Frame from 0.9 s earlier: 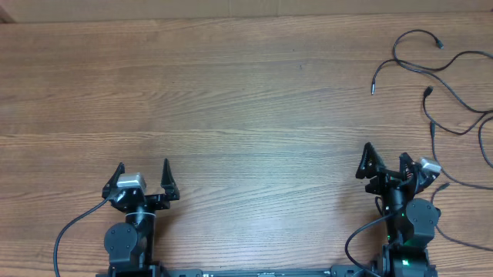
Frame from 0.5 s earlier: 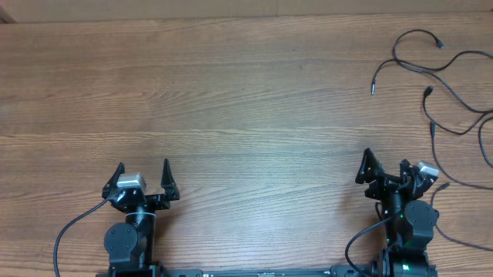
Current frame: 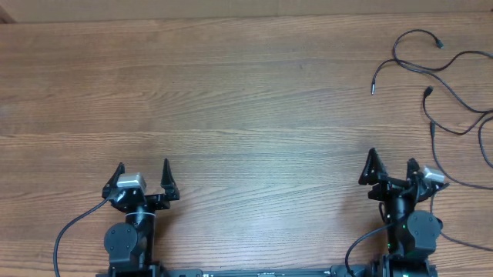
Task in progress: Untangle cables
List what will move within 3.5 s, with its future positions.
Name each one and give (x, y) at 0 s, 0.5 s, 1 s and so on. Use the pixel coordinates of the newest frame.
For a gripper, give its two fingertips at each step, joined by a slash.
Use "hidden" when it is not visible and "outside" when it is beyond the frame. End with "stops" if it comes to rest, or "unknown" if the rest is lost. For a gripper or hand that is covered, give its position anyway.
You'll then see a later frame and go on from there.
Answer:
robot's right gripper: (373, 152)/(409, 160) (374, 152)/(414, 157) (373, 153)/(414, 156) (357, 156)/(398, 153) (356, 156)/(398, 153) (351, 158)/(393, 152) (355, 157)/(397, 152) (355, 157)/(397, 152)

